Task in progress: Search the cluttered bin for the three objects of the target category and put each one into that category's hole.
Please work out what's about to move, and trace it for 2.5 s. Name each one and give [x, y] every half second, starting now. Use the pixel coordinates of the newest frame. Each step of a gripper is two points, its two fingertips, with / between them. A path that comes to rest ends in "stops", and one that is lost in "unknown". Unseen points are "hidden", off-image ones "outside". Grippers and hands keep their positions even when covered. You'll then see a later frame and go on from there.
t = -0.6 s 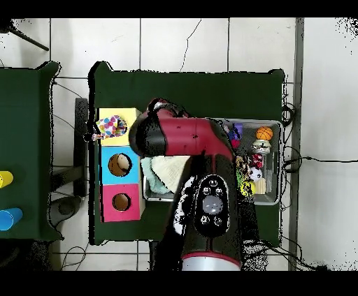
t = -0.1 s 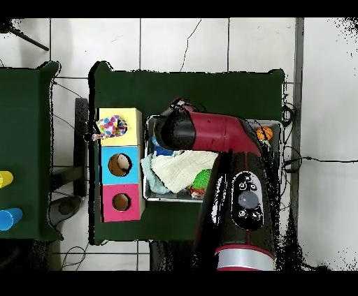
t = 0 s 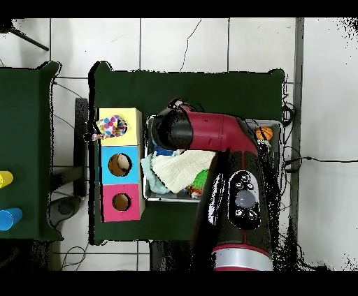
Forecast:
gripper: [192, 107]/[192, 107] [175, 103]/[175, 103] [171, 101]/[171, 101] stops

